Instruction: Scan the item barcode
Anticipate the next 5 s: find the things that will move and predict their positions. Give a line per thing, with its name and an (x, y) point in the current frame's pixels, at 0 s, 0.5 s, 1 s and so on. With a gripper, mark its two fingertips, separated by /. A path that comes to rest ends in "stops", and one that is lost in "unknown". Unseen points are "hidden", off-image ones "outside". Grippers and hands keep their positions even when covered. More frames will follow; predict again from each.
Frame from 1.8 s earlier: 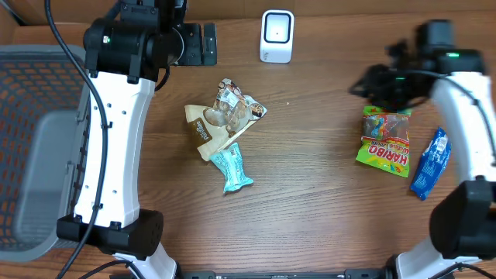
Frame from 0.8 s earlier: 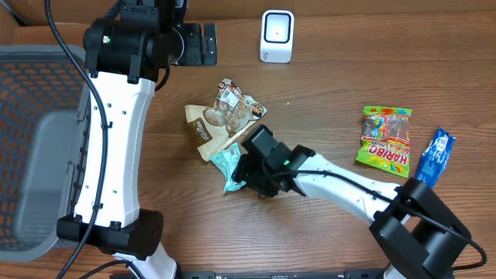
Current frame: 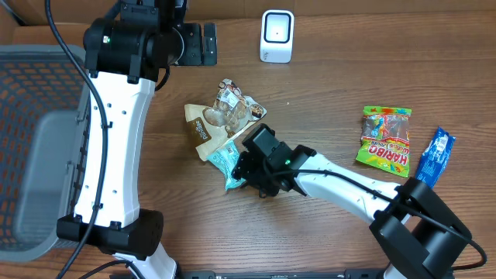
light teal packet: (229, 165) (232, 156) (243, 152) (252, 150) (252, 150) (251, 150) (249, 150) (250, 150) (250, 148) (252, 145) (268, 135)
robot's right gripper: (234, 174)/(255, 184) (234, 173)/(244, 177) (245, 163)/(248, 165) (287, 138)/(294, 139) (257, 150)/(280, 162) (253, 151)/(267, 160) (279, 141)/(292, 147) (261, 147)/(278, 155) (255, 150)/(267, 157) (257, 150)/(258, 151) (291, 129)/(291, 129)

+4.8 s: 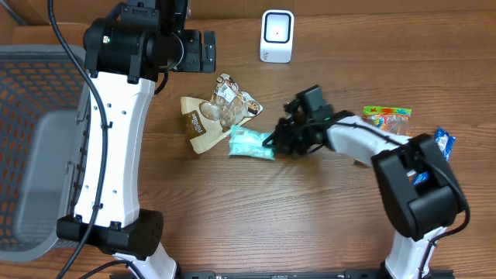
light teal packet: (253, 143) (286, 126) (301, 108) (298, 47) (307, 13) (284, 21) (283, 11) (286, 14) (289, 15) (291, 19) (288, 25)
robot's right gripper: (266, 145)/(267, 145) (311, 121)/(311, 121) (318, 107)/(318, 107) (316, 54)/(316, 54) (315, 25)/(315, 25) (291, 22)/(291, 22) (291, 14)/(291, 14) (296, 14)/(296, 14) (296, 17)/(296, 17) (296, 17)/(296, 17) (294, 27)/(294, 27)

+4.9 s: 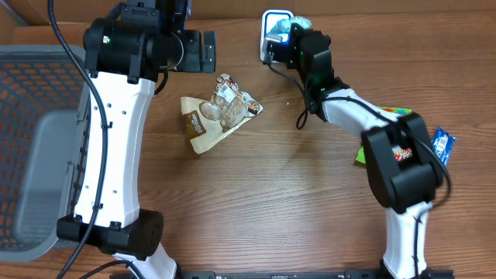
light teal packet: (292, 26) (294, 62) (398, 97) (418, 124) (430, 141) stops
robot's right gripper: (294, 28)/(294, 28) (311, 73)/(311, 73) (414, 107)/(414, 107) (430, 124)/(445, 146) (350, 62)/(371, 78) (252, 96)/(274, 108) (221, 96)/(243, 101) (209, 115)/(231, 115) (231, 110)/(249, 114) (220, 100)/(239, 105) (199, 103)/(223, 104)

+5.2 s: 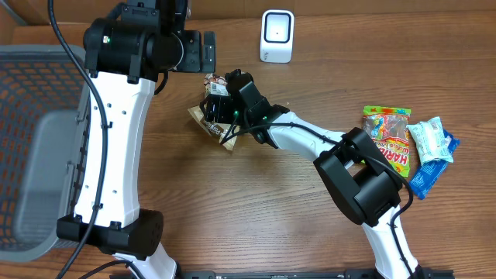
beige and brown snack pouch: (222, 111) (225, 113) (263, 119) (274, 119) (271, 120) (257, 125) (255, 125) (255, 125) (252, 122) (254, 123) (272, 133)
robot's right gripper: (202, 106)/(225, 108) (209, 110)/(231, 113) (244, 111)/(267, 118) (284, 101)/(309, 118) (273, 125)/(289, 142) (268, 131)/(273, 133) (275, 125)/(282, 123) (264, 124)/(288, 136) (244, 130)/(266, 145) (251, 140)/(251, 140) (288, 143)/(288, 143)

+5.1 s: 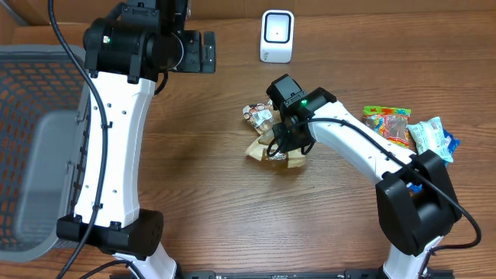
beige and brown snack pouch: (276, 135) (277, 133) (277, 133) (277, 132) (292, 127) (315, 120) (316, 125) (306, 137) (307, 129) (316, 111) (317, 110)
robot's right gripper: (292, 141)/(292, 141) (285, 123)/(316, 119) (280, 129)/(301, 133) (288, 134)/(290, 135) (308, 122)/(308, 122) (346, 121)/(346, 121) (342, 120)/(342, 120) (316, 133)/(316, 133) (309, 133)/(309, 133) (326, 101)/(326, 101) (323, 101)/(323, 101)

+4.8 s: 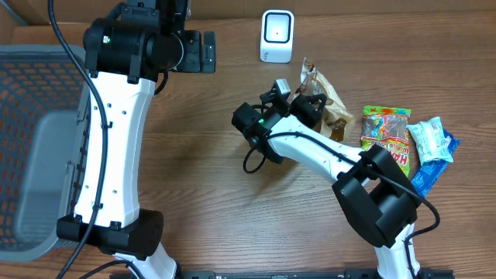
beige and brown snack pouch: (322, 103) (310, 120) (309, 121) (308, 121) (311, 118) (309, 123) (263, 128) (244, 131) (268, 134) stops
robot's right gripper: (326, 100)/(326, 100) (288, 134)/(297, 121) (278, 146)/(301, 127) (282, 140)/(301, 121) (290, 134)/(303, 120) (300, 139)/(301, 139) (224, 120)/(224, 120) (246, 127)/(246, 127) (290, 116)/(303, 119) (266, 120)/(289, 122) (268, 126)/(284, 128)

